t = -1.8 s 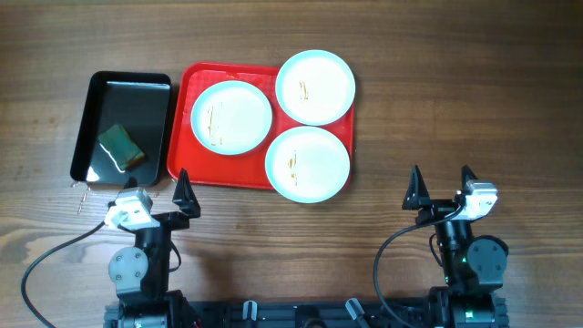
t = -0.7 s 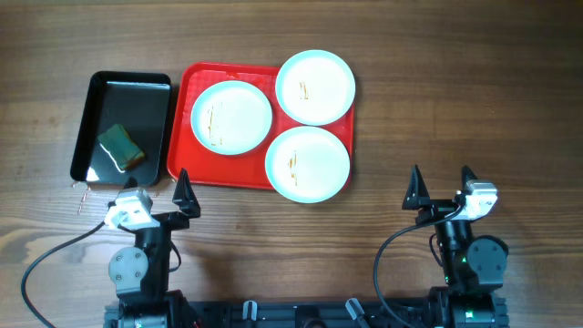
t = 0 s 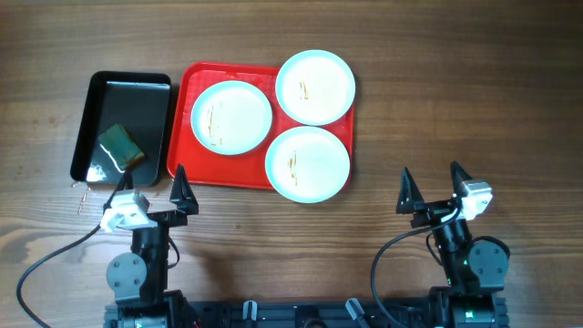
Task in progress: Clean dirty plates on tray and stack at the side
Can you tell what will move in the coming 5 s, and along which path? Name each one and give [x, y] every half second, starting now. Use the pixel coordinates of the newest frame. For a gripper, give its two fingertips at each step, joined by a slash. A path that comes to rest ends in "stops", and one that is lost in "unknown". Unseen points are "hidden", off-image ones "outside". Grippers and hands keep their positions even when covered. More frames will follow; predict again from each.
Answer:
green and yellow sponge: [121, 148] [121, 148] hidden hidden [121, 148] [121, 148] [121, 148] [124, 149] [164, 136] [205, 124] [220, 120]
robot's left gripper: [130, 173]/[178, 166] [138, 168]/[187, 166] [132, 145]/[182, 140] [130, 112]/[179, 102] [141, 135]/[180, 109] [88, 154]/[124, 116] [96, 158]/[129, 123] [114, 150]/[133, 134] [138, 108]/[138, 108] [215, 99]/[216, 99] [224, 122]/[224, 122]
robot's right gripper: [406, 169]/[451, 162] [404, 169]/[449, 162] [399, 168]/[443, 158] [380, 99]/[418, 92] [329, 75]/[356, 73] [265, 104]/[279, 105] [268, 115]/[268, 115] stops

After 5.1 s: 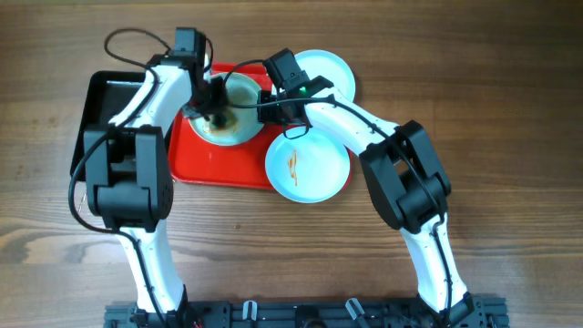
green and yellow sponge: [221, 119] [220, 127] [219, 136] [219, 138] [212, 133] [214, 117] [176, 100] [146, 102] stops
pale blue plate: [228, 109] [225, 115] [223, 120] [222, 120] [220, 123] [223, 111] [218, 115] [230, 108] [225, 98] [237, 84] [242, 57]
robot's left gripper: [218, 108]/[218, 108] [215, 113]/[215, 113] [224, 110]/[224, 110] [218, 134]/[218, 134] [210, 133]/[210, 133] [208, 108]/[208, 108] [167, 87]/[167, 86] [137, 90]/[137, 90] stops
robot's right gripper: [265, 114]/[265, 114] [265, 113]/[265, 113] [263, 113]/[264, 113] [260, 117]/[260, 117] [259, 119]/[259, 119] [260, 116]/[261, 116] [257, 113]/[257, 113] [268, 93]/[269, 93] [262, 81]/[263, 80] [267, 70]/[267, 70] [264, 43]/[265, 43]

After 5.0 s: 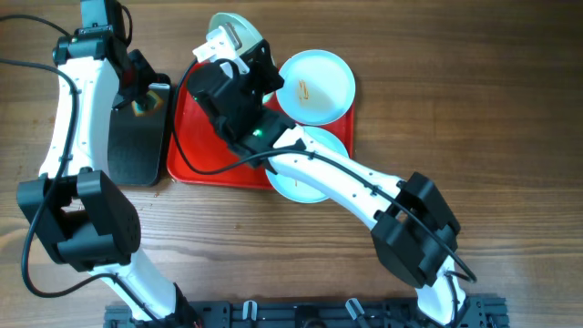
green and yellow sponge: [147, 102] [148, 102] [151, 102] [155, 101] [156, 101] [170, 107] [195, 116] [213, 123] [222, 126] [231, 130] [219, 109]
pale blue plate: [242, 57] [225, 105] [215, 133] [218, 132] [220, 131] [222, 125] [225, 115] [228, 109] [232, 109] [235, 110] [233, 103]
robot's left gripper: [138, 90]/[138, 90] [139, 90]/[139, 90] [142, 89]/[142, 89] [146, 88]/[146, 88] [146, 88]/[146, 88] [151, 88]/[151, 88] [213, 111]/[213, 111] [207, 109]/[207, 109] [199, 85]/[200, 85] [234, 124]/[234, 124] [218, 96]/[218, 96]
robot's right gripper: [264, 43]/[265, 43] [267, 96]/[268, 96] [251, 107]/[268, 102] [236, 114]/[248, 108] [246, 103]/[262, 96] [260, 115]/[260, 115] [265, 113]/[265, 113] [266, 111]/[267, 111] [267, 109]/[267, 109] [273, 108]/[273, 108] [271, 107]/[272, 108]

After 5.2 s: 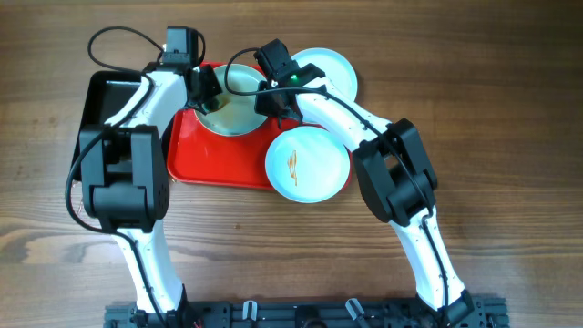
green and yellow sponge: [213, 100] [168, 90] [149, 101] [144, 101] [144, 101] [144, 101] [144, 101] [144, 101] [145, 101] [150, 101] [151, 101]
pale blue plate: [231, 100] [227, 108] [243, 103] [258, 97] [257, 98] [256, 98] [242, 91] [223, 90] [251, 102] [379, 58] [396, 92]
robot's left gripper: [206, 91]/[206, 91] [159, 83]/[160, 83] [136, 88]/[136, 88] [136, 88]/[136, 88] [136, 88]/[136, 88] [135, 88]/[136, 88] [135, 88]/[136, 87] [135, 87]/[136, 87] [136, 87]/[136, 87] [140, 88]/[140, 88] [140, 88]/[140, 88]
robot's right gripper: [270, 108]/[271, 108] [263, 109]/[264, 109] [273, 92]/[274, 91] [259, 58]/[260, 57] [303, 63]/[322, 64] [284, 92]/[291, 93] [280, 90]/[280, 90] [257, 73]/[257, 72] [273, 73]/[274, 72] [442, 69]/[442, 69] [448, 144]/[454, 148]

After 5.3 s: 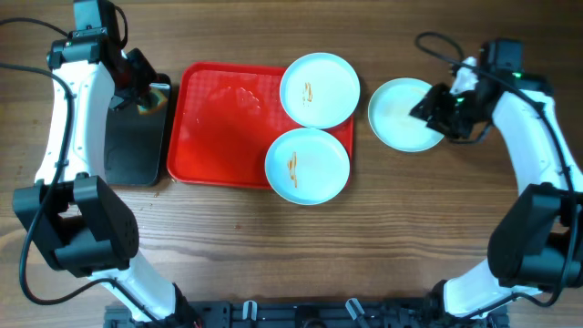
green and yellow sponge: [152, 100] [153, 100] [153, 99] [153, 99] [153, 98] [153, 98] [152, 98] [186, 102] [216, 123] [225, 125] [227, 121]
pale blue plate: [308, 166] [295, 160] [273, 151] [251, 141] [229, 112] [229, 110] [232, 131] [230, 132] [230, 134] [233, 123] [235, 118]
robot's left gripper: [142, 88]/[143, 88] [143, 87]/[143, 87] [143, 85]/[143, 85] [143, 85]/[143, 85] [143, 85]/[143, 85] [143, 85]/[143, 85] [143, 84]/[143, 84] [174, 87]/[174, 87] [222, 113]/[222, 113] [225, 130]/[225, 130] [222, 105]/[222, 105]
robot's right gripper: [414, 113]/[429, 123] [348, 146]/[369, 151] [345, 168]/[347, 169] [305, 153]/[306, 154] [275, 130]/[291, 131] [260, 110]/[275, 112] [271, 137]/[271, 137] [268, 130]/[269, 130] [268, 130]/[268, 130] [269, 129]/[269, 129] [273, 124]/[273, 124]

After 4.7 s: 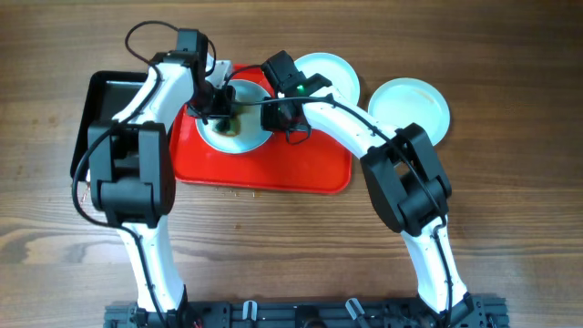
green and yellow sponge: [227, 123] [227, 119] [237, 117] [240, 113] [232, 110] [224, 106] [206, 100] [172, 90] [152, 84] stops
pale blue plate: [235, 117] [235, 119] [232, 125] [228, 128] [227, 124] [226, 120] [233, 113] [250, 100] [266, 85] [298, 71] [335, 69]
robot's left gripper: [230, 114]/[231, 114] [222, 108]/[222, 108] [252, 104]/[252, 104] [230, 123]/[230, 123] [215, 130]/[215, 130] [218, 117]/[218, 117] [184, 68]/[185, 68] [144, 67]/[144, 66] [145, 70]/[145, 70] stops
robot's right gripper: [273, 124]/[273, 124] [272, 125]/[273, 125] [273, 125]/[273, 125] [263, 132]/[263, 132] [261, 130]/[261, 130] [262, 126]/[262, 127] [264, 125]/[264, 125] [288, 89]/[288, 89] [294, 81]/[294, 81] [299, 78]/[299, 78] [452, 72]/[452, 73]

